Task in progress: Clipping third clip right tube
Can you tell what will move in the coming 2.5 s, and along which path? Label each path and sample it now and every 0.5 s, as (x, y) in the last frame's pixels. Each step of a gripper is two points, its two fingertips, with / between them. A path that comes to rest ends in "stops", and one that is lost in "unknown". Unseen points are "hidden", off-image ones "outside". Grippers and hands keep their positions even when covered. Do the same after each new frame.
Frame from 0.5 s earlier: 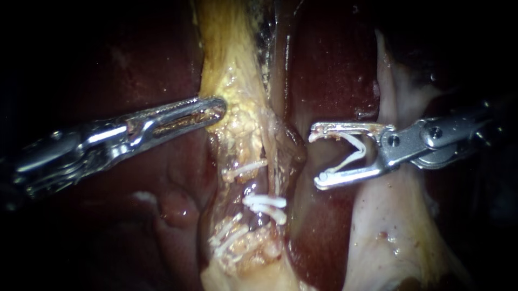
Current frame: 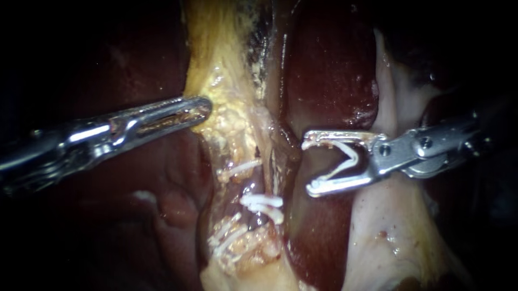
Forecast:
white surgical clip: (333, 162) (300, 168) (266, 173) (251, 180) (247, 187) (245, 191)
yellowish gallbladder: (233, 78) (223, 78) (213, 78) (208, 78) stops
left gripper: (211, 103)/(209, 114) (195, 107)/(193, 117) (179, 110)/(176, 121) (170, 108)/(168, 120) (166, 104)/(163, 116) (163, 102)/(161, 113)
right gripper: (303, 137)/(308, 192) (274, 146)/(276, 193) (244, 155)/(244, 194) (228, 165)/(228, 198) (221, 175)/(225, 203) (217, 181)/(223, 206)

